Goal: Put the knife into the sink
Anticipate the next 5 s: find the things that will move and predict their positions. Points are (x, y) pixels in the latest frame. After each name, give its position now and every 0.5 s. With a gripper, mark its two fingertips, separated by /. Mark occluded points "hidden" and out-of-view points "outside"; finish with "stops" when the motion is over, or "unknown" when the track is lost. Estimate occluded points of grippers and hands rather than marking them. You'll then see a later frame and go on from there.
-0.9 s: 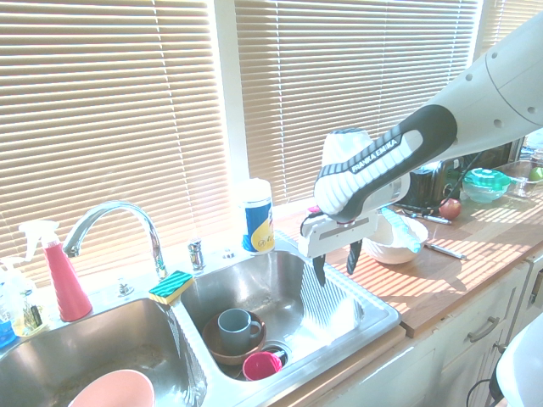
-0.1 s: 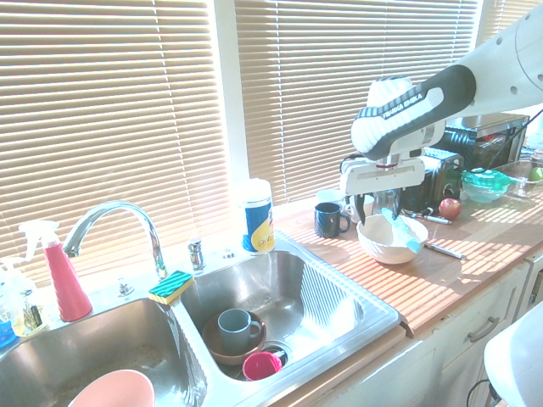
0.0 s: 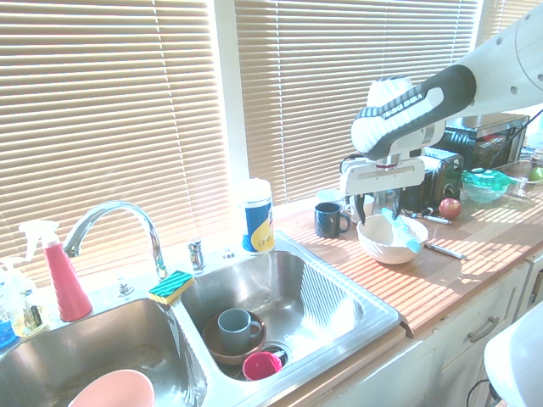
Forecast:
light blue knife: (399, 227) (399, 227) (399, 227) (399, 227) (395, 223) (392, 218) (368, 201) (317, 223) (296, 272) (292, 302) (289, 323)
robot gripper: (363, 225)/(395, 220) (390, 235)/(422, 232) (391, 237)/(421, 235) (395, 237)/(416, 236) (394, 234)/(410, 232) (392, 230)/(405, 228) (368, 212)/(380, 208) (317, 234)/(328, 229) (301, 285)/(311, 277) (298, 315)/(306, 305) (297, 337)/(304, 326)

